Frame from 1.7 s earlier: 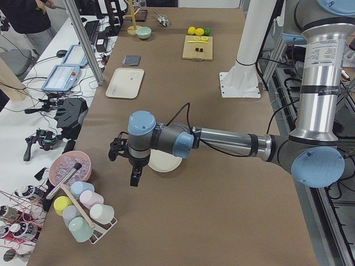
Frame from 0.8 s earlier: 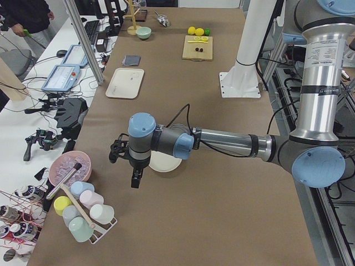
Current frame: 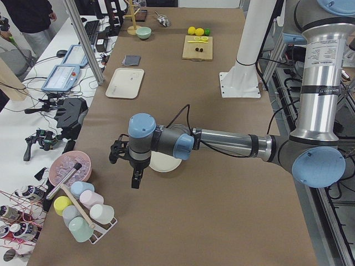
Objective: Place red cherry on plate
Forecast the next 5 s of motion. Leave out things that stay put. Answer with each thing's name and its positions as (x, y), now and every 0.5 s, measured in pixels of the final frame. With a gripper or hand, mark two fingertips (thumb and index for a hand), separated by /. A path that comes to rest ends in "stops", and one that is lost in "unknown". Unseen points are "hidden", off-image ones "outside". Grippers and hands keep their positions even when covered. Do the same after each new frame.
round cream plate: (165, 158) (165, 158) (165, 158) (165, 158) (165, 157) (165, 156) (165, 155) (166, 154) (166, 152) (163, 147) (159, 139)
hand on the left: (11, 35)/(11, 40) (12, 42)/(12, 47) (14, 44)/(14, 49) (15, 45)/(15, 50) (14, 43)/(14, 48) (13, 41)/(13, 46) (12, 41)/(12, 45) (12, 41)/(11, 46) (11, 42)/(10, 46) (12, 43)/(11, 47) (14, 44)/(14, 49)
robot's left gripper: (137, 186)/(141, 168) (137, 187)/(141, 168) (137, 187)/(142, 169) (137, 185)/(142, 167) (138, 167)/(146, 152) (142, 171)/(150, 157) (147, 176)/(154, 162) (150, 176)/(155, 166) (155, 174)/(158, 166) (159, 170)/(160, 170) (154, 164)/(154, 163)

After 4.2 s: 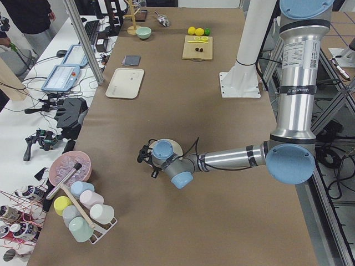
round cream plate: (166, 152) (161, 144) (157, 136) (162, 114) (166, 93) (170, 77) (173, 79) (174, 80) stops
hand on the left: (11, 42)/(9, 47) (13, 43)/(12, 48) (15, 44)/(14, 49) (15, 43)/(14, 48) (15, 42)/(14, 47) stops
robot's left gripper: (157, 171)/(158, 169) (158, 170)/(158, 169) (149, 155)/(149, 154) (145, 120)/(145, 119) (161, 94)/(161, 94) (173, 87)/(173, 87) (175, 89)/(175, 89) (176, 89)/(176, 89) (176, 92)/(176, 91) (176, 92)/(176, 89) (168, 93)/(168, 82)
robot's right gripper: (170, 0)/outside (171, 0)/outside (171, 0)/outside (172, 1)/outside (171, 1)/outside (170, 8)/(171, 4) (174, 15)/(175, 11) (175, 25)/(177, 21) (180, 35)/(182, 30) (183, 40)/(185, 35) (188, 44)/(190, 39)

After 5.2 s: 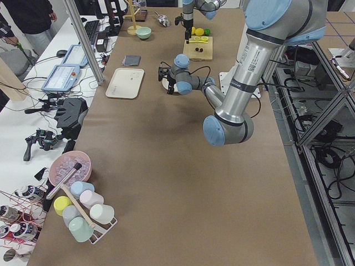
dark red cherry: (197, 49) (196, 49) (195, 49) (194, 49) (192, 49) (186, 54) (180, 64) (174, 75) (170, 84) stops
dark red cherry: (201, 50) (201, 50) (200, 51) (198, 51) (196, 53) (190, 58) (184, 66) (179, 75) (175, 82) stops
robot's left gripper: (165, 93)/(166, 82) (160, 95)/(163, 84) (158, 95)/(161, 84) (158, 97)/(161, 86) (150, 109)/(155, 98) (138, 130)/(145, 118) (130, 161)/(138, 148) (128, 179)/(137, 164) (126, 188)/(135, 172) (131, 197)/(139, 179) (142, 179)/(147, 160)
robot's right gripper: (190, 46)/(192, 40) (195, 50)/(196, 44) (197, 51)/(198, 46) (196, 50)/(197, 48) (192, 50)/(193, 49) (186, 55)/(186, 54) (179, 67)/(179, 66) (175, 77)/(175, 76) (171, 80)/(173, 75) (160, 60)/(163, 53) (167, 31)/(167, 25)

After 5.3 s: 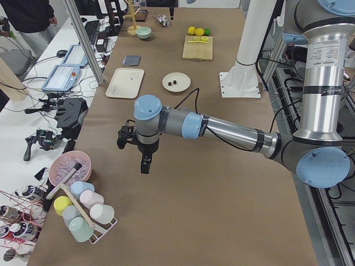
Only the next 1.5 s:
hand on the left: (9, 32)/(9, 37) (22, 24)/(21, 28) (34, 16)/(33, 21) (35, 30)/(36, 34)
hand on the right: (53, 21)/(55, 25) (48, 22)/(50, 27) (43, 23)/(46, 28) (43, 17)/(46, 21)
robot's left gripper: (146, 172)/(150, 154) (149, 175)/(153, 157) (150, 179)/(153, 161) (152, 184)/(155, 165)
robot's right gripper: (172, 18)/(172, 13) (180, 4)/outside outside outside

